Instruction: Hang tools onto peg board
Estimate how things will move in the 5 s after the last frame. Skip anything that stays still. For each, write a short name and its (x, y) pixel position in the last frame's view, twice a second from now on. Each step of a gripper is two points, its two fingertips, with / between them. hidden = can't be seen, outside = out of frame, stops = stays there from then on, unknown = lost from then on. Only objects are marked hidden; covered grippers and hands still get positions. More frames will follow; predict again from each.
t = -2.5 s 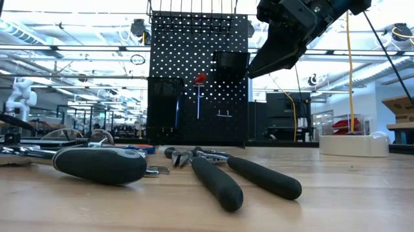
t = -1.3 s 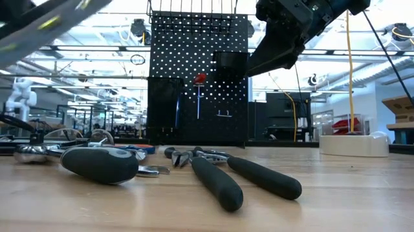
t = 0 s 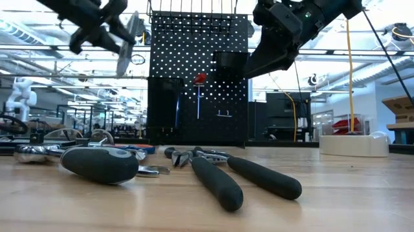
gray utility knife: (127, 44) (129, 45) (130, 47) (135, 44) (135, 36) (138, 37) (143, 44) (148, 50) (149, 51) (152, 58) (154, 76)
robot's left gripper: (129, 47)/(135, 43) (141, 53)/(145, 48) (139, 59)/(142, 54) (138, 45)/(139, 41) (137, 35)/(138, 31) (142, 42)/(143, 37) (147, 42)/(148, 38) (151, 56)/(153, 53) (153, 61)/(155, 58) (151, 57)/(155, 50) (145, 48)/(148, 40)
robot's right gripper: (242, 72)/(244, 77) (244, 74)/(246, 79) (251, 80)/(252, 85) (248, 75)/(250, 80) (240, 67)/(242, 72) (241, 67)/(242, 72) (239, 65)/(240, 70) (239, 65)/(240, 70) stops

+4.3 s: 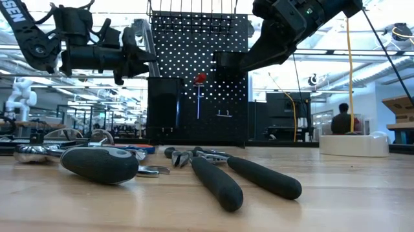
gray utility knife: (151, 51) (153, 69) (154, 79) (154, 79) (154, 79) (155, 79) (166, 78) (176, 77) stops
robot's left gripper: (154, 64)/(157, 57) (149, 56)/(153, 49) (138, 42)/(140, 33) (130, 62)/(132, 53) (128, 63)/(128, 63) (144, 68)/(144, 68) (165, 67)/(165, 67) (173, 71)/(173, 71) (177, 72)/(177, 72) (172, 63)/(172, 63) (145, 60)/(145, 60)

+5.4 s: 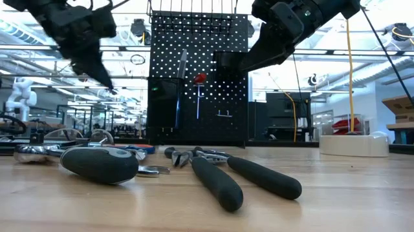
robot's left gripper: (112, 84)/(112, 84) (82, 98)/(82, 98) (106, 94)/(103, 91) (140, 97)/(130, 95) (159, 98)/(152, 98) (172, 112)/(165, 113) (169, 139)/(159, 143) (179, 141)/(168, 146) (209, 109)/(197, 116) (220, 150)/(207, 158) (233, 140)/(219, 147)
robot's right gripper: (239, 67)/(240, 71) (240, 76)/(241, 79) (233, 89)/(234, 90) (228, 78)/(228, 83) (223, 72)/(224, 77) (222, 70)/(223, 75) (223, 71)/(223, 76) (223, 72)/(224, 77) (230, 76)/(230, 81) (261, 45)/(260, 55) (263, 47)/(261, 57)

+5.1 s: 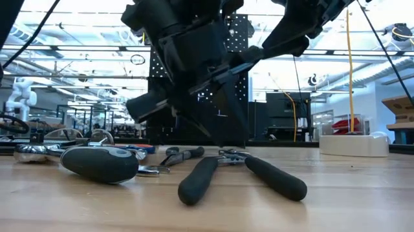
large black-handled pliers: (238, 173) (251, 170) (261, 168) (261, 168) (261, 168) (265, 167) (274, 165) (276, 168) (276, 168) (282, 168) (284, 165)
small black-handled wire cutters: (180, 155) (173, 155) (168, 155) stops
robot's left gripper: (234, 138)/(221, 145) (221, 159)/(207, 166) (200, 113)/(188, 119) (227, 134)/(212, 141) (227, 124)/(213, 130) (205, 143)/(193, 147) (201, 148)/(187, 152) (212, 130)/(198, 136) (209, 139)/(194, 145) (220, 152)/(206, 158) (220, 164)/(207, 169)

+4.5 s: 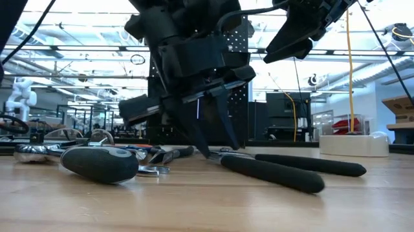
large black-handled pliers: (282, 168) (284, 165) (278, 162) (263, 161) (256, 162) (256, 162) (256, 162) (252, 165) (252, 165) (252, 165) (267, 155)
robot's left gripper: (220, 152)/(206, 158) (220, 164)/(207, 169) (213, 160)/(210, 161) (208, 152)/(208, 152) (210, 144)/(210, 144) (169, 156)/(169, 156) (193, 166)/(193, 166) (188, 164)/(188, 164) (179, 115)/(179, 115) (192, 125)/(192, 125) (198, 169)/(198, 169)
robot's right gripper: (266, 52)/(264, 61) (267, 52)/(264, 61) (274, 59)/(271, 67) (277, 104)/(277, 113) (255, 122)/(254, 134) (258, 135)/(261, 143) (267, 169)/(267, 169) (277, 158)/(277, 158) (248, 129)/(251, 134) (232, 143)/(244, 158) (216, 150)/(226, 163)

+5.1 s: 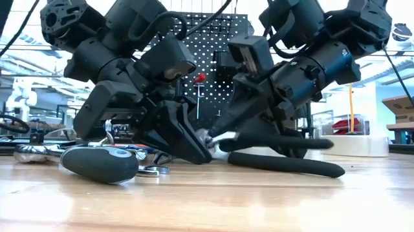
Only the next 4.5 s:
large black-handled pliers: (270, 152) (277, 152) (232, 62) (218, 18) (225, 5) (223, 8) (217, 12) (209, 15) (202, 15) (201, 16)
robot's left gripper: (199, 168)/(199, 168) (185, 148)/(185, 148) (170, 6)/(170, 6) outside outside outside outside outside outside outside
robot's right gripper: (212, 143)/(220, 156) (225, 145)/(226, 147) (226, 52)/(226, 53) outside outside outside outside outside outside outside

